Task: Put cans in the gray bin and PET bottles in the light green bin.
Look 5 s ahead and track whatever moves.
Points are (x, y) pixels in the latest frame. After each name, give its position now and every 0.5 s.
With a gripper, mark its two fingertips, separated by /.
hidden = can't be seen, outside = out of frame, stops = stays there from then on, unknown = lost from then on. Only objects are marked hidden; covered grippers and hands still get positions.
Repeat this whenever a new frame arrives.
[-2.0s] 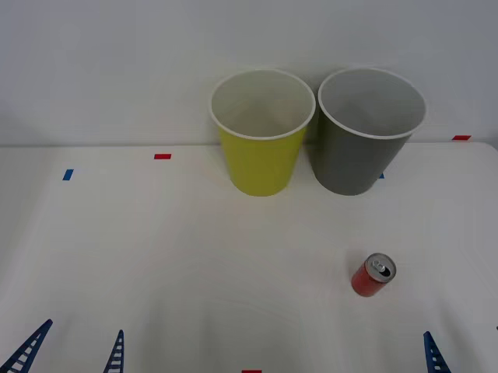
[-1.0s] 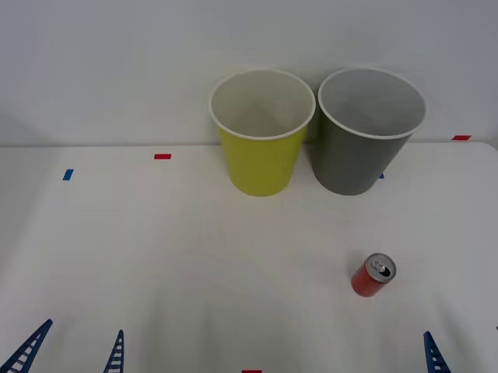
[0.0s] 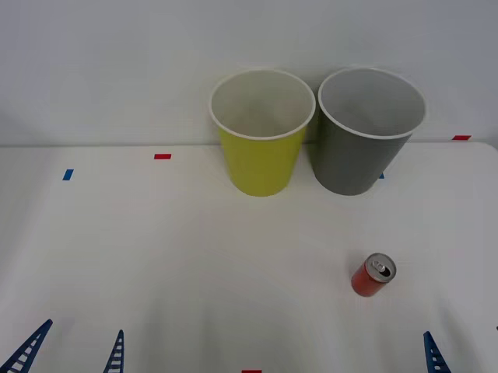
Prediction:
red soda can: (373, 275) (373, 275) (373, 275) (373, 275) (373, 275) (373, 275) (374, 275) (376, 274) (379, 273) (391, 251) (402, 215)
robot's right gripper: (427, 337)/(495, 330) (422, 340)/(488, 334) (417, 353)/(484, 348) (374, 324)/(434, 317) (354, 294)/(409, 288) (342, 273)/(395, 268) (341, 261)/(393, 256) (360, 258)/(373, 257) (371, 257)/(372, 257) (381, 231)/(383, 231) (394, 190)/(396, 190)

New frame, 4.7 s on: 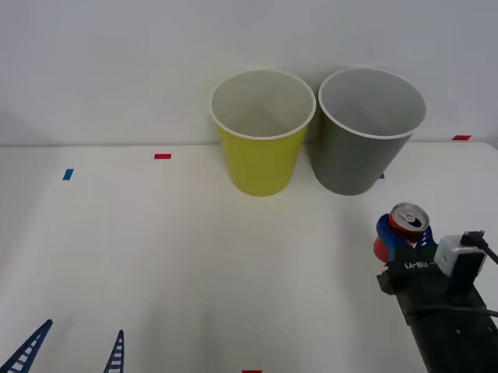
red soda can: (401, 233) (402, 198) (404, 167) (405, 135) (406, 104) (421, 50) (421, 16) (413, 17) (407, 31) (401, 27) hidden
robot's right gripper: (391, 212)/(393, 212) (393, 175)/(395, 175) (393, 159)/(395, 159) (388, 135)/(390, 136) (397, 79)/(399, 79) (413, 28)/(415, 28) outside outside (404, 11)/(406, 11) (396, 4)/(401, 5) outside

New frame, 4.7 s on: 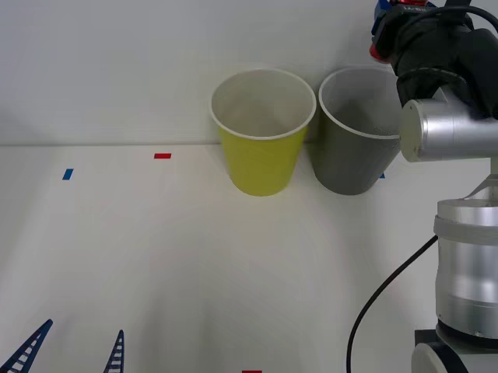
robot's right gripper: outside/(411, 1) outside outside outside (385, 17)/(455, 23) (395, 64)/(467, 67) (391, 132)/(463, 131) (383, 146)/(454, 143) (392, 218)/(461, 212) (407, 270)/(477, 269) (419, 320)/(491, 318)

